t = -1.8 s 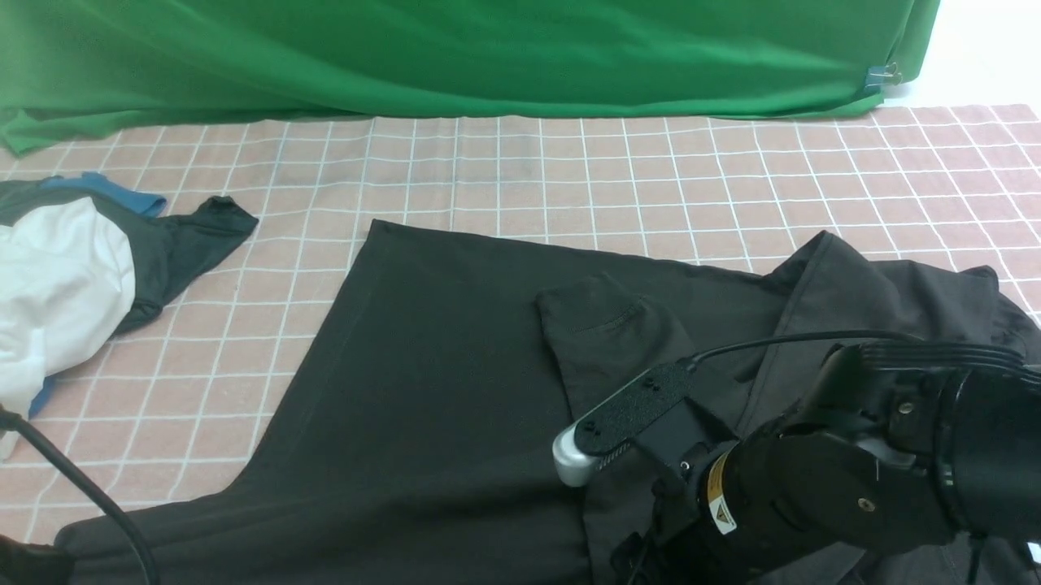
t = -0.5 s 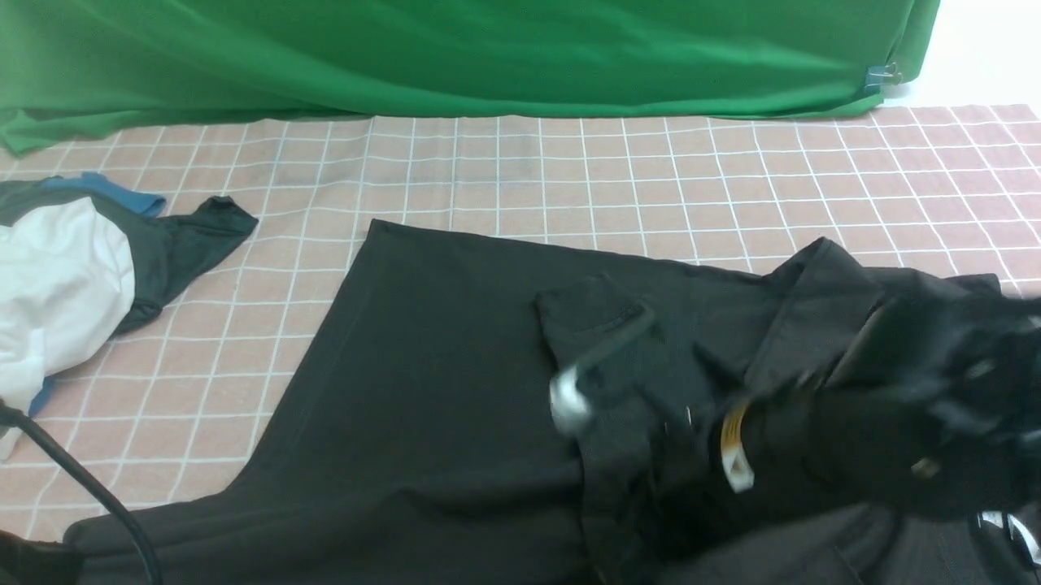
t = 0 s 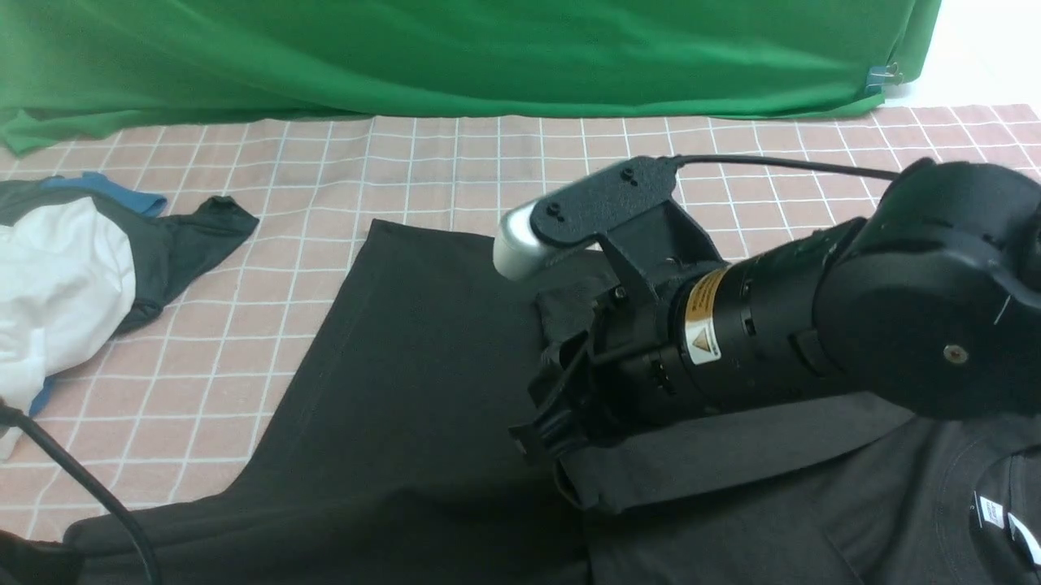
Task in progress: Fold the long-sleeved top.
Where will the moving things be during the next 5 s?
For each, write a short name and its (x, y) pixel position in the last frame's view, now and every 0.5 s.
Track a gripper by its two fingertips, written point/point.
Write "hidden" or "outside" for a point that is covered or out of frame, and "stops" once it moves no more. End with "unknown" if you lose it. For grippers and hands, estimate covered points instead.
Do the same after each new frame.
black long-sleeved top: (625, 442) (625, 442) (625, 442) (625, 442) (625, 442) (625, 442) (625, 439) (627, 434) (630, 425) (640, 397) (647, 366)
robot's left gripper: (49, 571)/(55, 572) (50, 570)/(56, 572) (38, 581)/(44, 583) outside outside outside outside outside/(5, 553) (131, 405)/(137, 407) (222, 303)/(227, 304) (275, 211)/(278, 212)
robot's right gripper: (546, 398)/(564, 387) (516, 400)/(535, 390) (471, 403)/(533, 369) outside outside outside outside outside (940, 493)/(946, 487) (915, 362)/(921, 358) (917, 300)/(922, 297)

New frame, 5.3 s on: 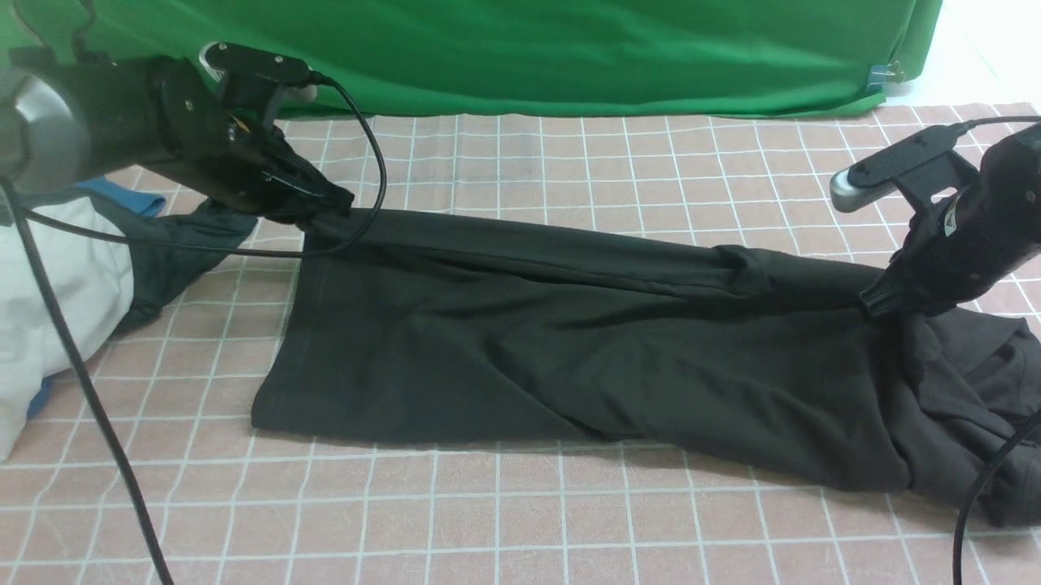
black long-sleeved top: (647, 354) (647, 361) (647, 361) (647, 361) (647, 361) (647, 361) (647, 361) (647, 361) (648, 361) (651, 364) (669, 358)
robot's left gripper: (300, 202)/(304, 204) (291, 160)/(330, 173) (412, 175)/(414, 177) (460, 209)/(462, 211) (459, 215)/(460, 216) (459, 225)/(461, 227) (471, 254)/(473, 255) (509, 305)/(510, 306) (505, 283)/(507, 285) (485, 267)/(486, 268) (470, 258)/(471, 260)
robot's right gripper: (909, 298)/(919, 293) (923, 285)/(972, 272) (884, 382)/(890, 381) (996, 315)/(1030, 317) (978, 288)/outside (956, 293)/(1017, 291) (946, 297)/(997, 268) (965, 309)/(1010, 285) (938, 323)/(978, 310) (971, 331)/(978, 329) (1019, 317)/(1027, 317)

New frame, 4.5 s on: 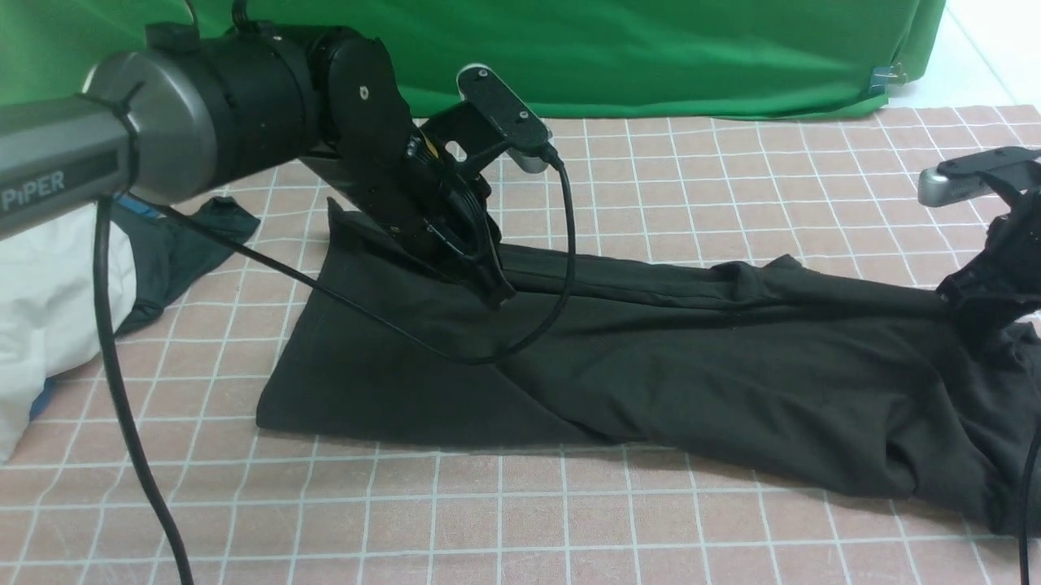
black long-sleeved top: (651, 364) (669, 358) (682, 353) (686, 350) stops
robot's left gripper: (485, 267)/(486, 268) (470, 258)/(471, 260) (436, 284)/(442, 291) (467, 229)/(469, 231) (465, 114)/(466, 115) (461, 103)/(463, 104) (516, 184)/(517, 185) (531, 259)/(533, 260) (489, 342)/(490, 344) (488, 333)/(490, 334) (484, 333)/(486, 335)
robot's right gripper: (971, 331)/(978, 329) (1019, 317)/(1027, 317) (1023, 297)/(1031, 296) (1023, 294)/(1030, 293) (1033, 277)/(1039, 276) outside outside (716, 295)/(719, 294) (700, 247)/(704, 246) (689, 286)/(693, 284) (813, 228)/(819, 227)

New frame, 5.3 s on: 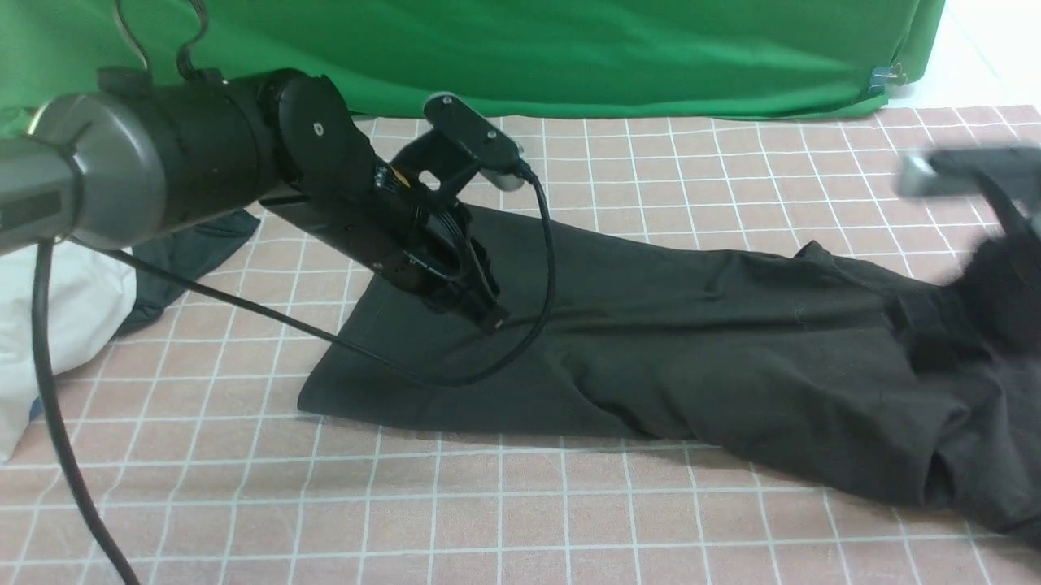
black long-sleeved top: (690, 349) (690, 349) (690, 349) (693, 350) (695, 351) (697, 351) (698, 352) (699, 353) (699, 353) (699, 353) (714, 361)
robot's left gripper: (483, 292)/(485, 293) (487, 260)/(489, 261) (488, 262)/(489, 263) (488, 262)/(489, 263) (473, 281)/(475, 282) (436, 361)/(438, 362) (407, 360)/(408, 361) (417, 315)/(419, 316) stops
robot's right gripper: (913, 360)/(934, 359) outside (1019, 501)/outside outside outside outside outside outside outside outside outside

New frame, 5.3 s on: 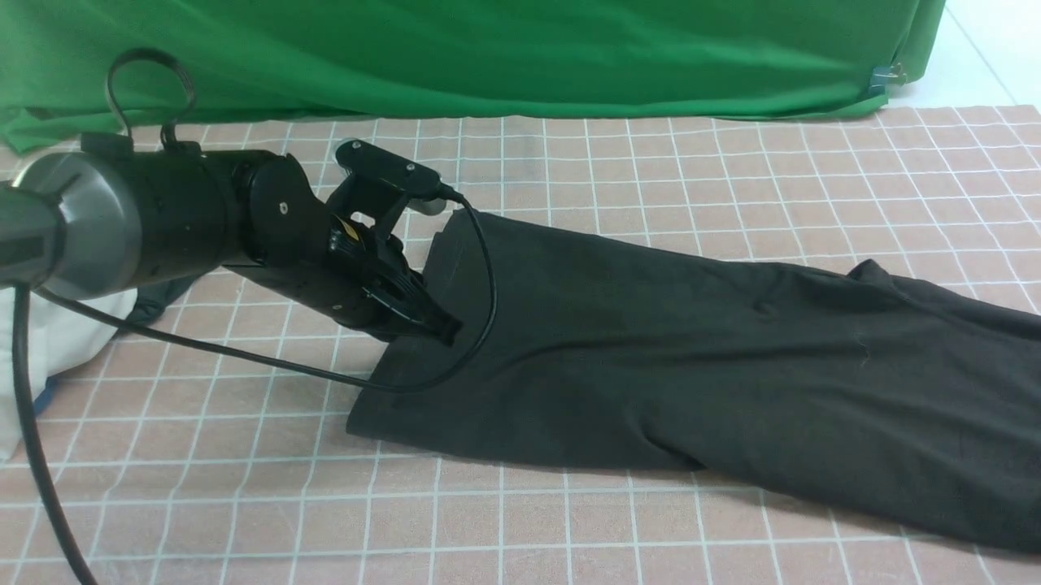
black long-sleeved top: (735, 374) (721, 369) (677, 343) (631, 339) (586, 335) (563, 339) (559, 350) (561, 356) (563, 356) (563, 356) (556, 334)
robot's left gripper: (416, 317)/(418, 318) (417, 310)/(419, 311) (368, 231)/(370, 232) (274, 194)/(276, 196) (273, 191)/(275, 192) (274, 187)/(277, 189) (330, 236)/(333, 237) (414, 297)/(416, 298) (430, 287)/(432, 288) (459, 266)/(461, 268) (349, 286)/(351, 288)
robot's right gripper: outside outside (895, 149)/(905, 152) (614, 64)/(623, 66) (463, 123)/(472, 125) (411, 155)/(449, 166) (655, 185)/(677, 181) (719, 436)/(725, 435) (768, 281)/(780, 281) (722, 299)/(772, 314) (704, 235)/(711, 235)

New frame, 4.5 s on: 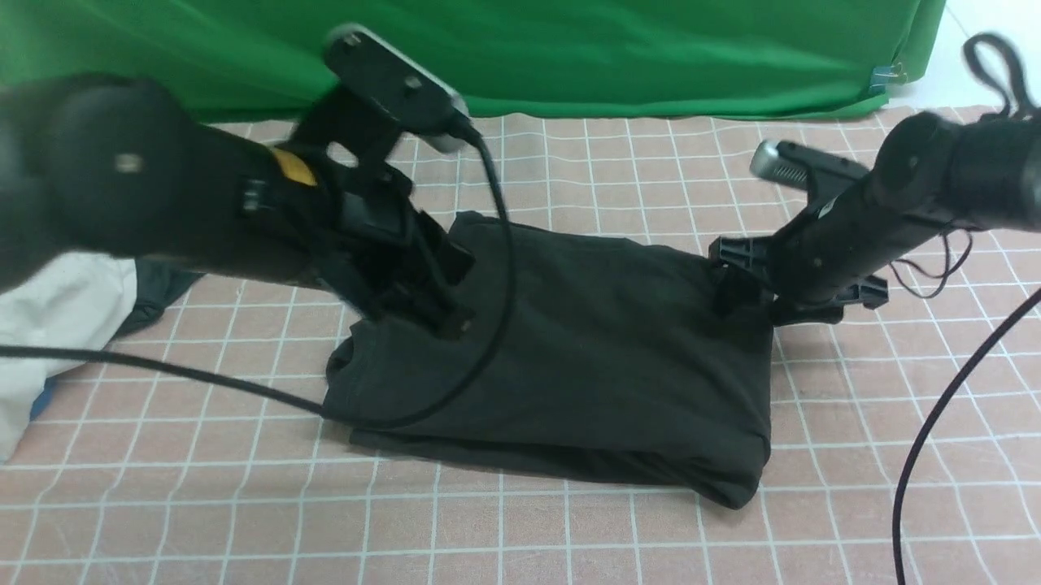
black long-sleeved top: (563, 356) (556, 334) (553, 325) stops
robot's left gripper: (459, 266)/(461, 268) (349, 286)/(351, 288) (228, 341)/(231, 343) (169, 392)/(172, 395) (172, 396)/(175, 399) (172, 396)/(175, 399) (172, 396)/(175, 398) (172, 396)/(175, 398) (173, 397)/(176, 400) (45, 416)/(49, 417) (90, 497)/(93, 498)
robot's right gripper: (722, 299)/(772, 314) (704, 235)/(711, 235) (712, 165)/(743, 162) (948, 339)/(954, 338) (1018, 466)/(1028, 465) outside outside outside outside stops

